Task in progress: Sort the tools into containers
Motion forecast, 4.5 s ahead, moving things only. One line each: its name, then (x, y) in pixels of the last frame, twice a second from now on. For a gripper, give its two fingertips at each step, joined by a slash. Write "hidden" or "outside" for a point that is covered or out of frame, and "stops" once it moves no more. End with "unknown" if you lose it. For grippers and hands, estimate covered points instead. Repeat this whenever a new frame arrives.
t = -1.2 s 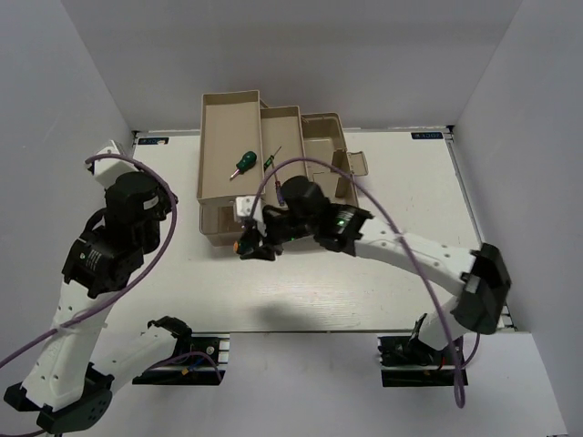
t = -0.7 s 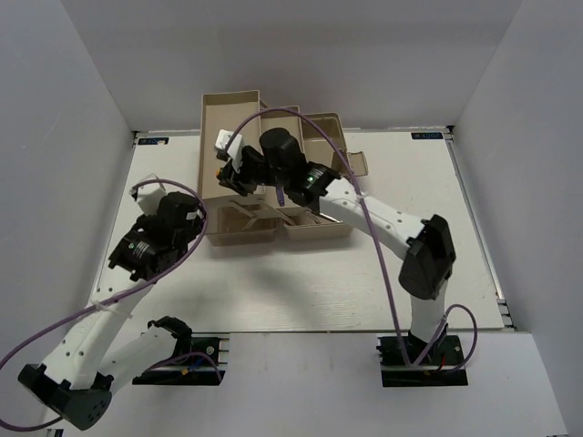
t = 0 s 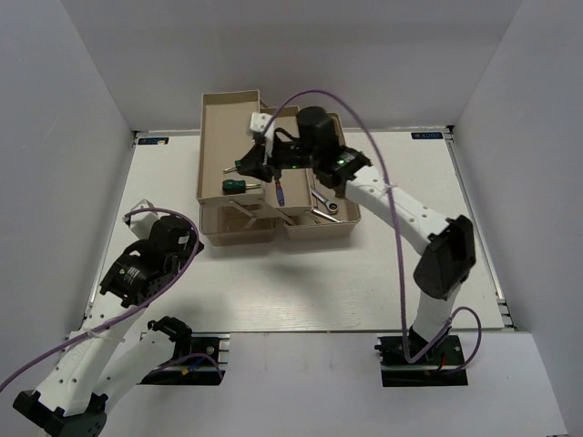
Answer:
beige toolbox with translucent lid: (277, 171) (277, 171) (277, 170) (281, 167) (287, 168) (294, 170) (302, 167) (314, 164) (330, 168) (339, 171)
stubby green screwdriver with orange cap: (240, 187) (240, 189) (240, 189) (253, 178) (292, 169) (325, 167) (335, 168) (343, 169) (354, 173) (361, 177)
stubby green screwdriver: (241, 164) (241, 164) (241, 163) (250, 159) (264, 148) (273, 142) (279, 142) (293, 138) (318, 142) (332, 147)
robot's left gripper: (177, 253)/(195, 239) (175, 254)/(192, 240) (173, 265)/(189, 251) (191, 277)/(206, 263) (227, 274)/(238, 262) (232, 229)/(241, 216) (237, 201)/(246, 190) (252, 164)/(262, 155) (274, 143)/(282, 135) (217, 125)/(243, 120)
robot's right gripper: (238, 172)/(240, 162) (239, 243)/(233, 228) (232, 250)/(228, 229) (236, 234)/(236, 234) (259, 216)/(259, 215) (266, 232)/(268, 223) (318, 219)/(318, 217) (395, 192)/(395, 192) (402, 209)/(402, 209) (388, 219)/(415, 211)

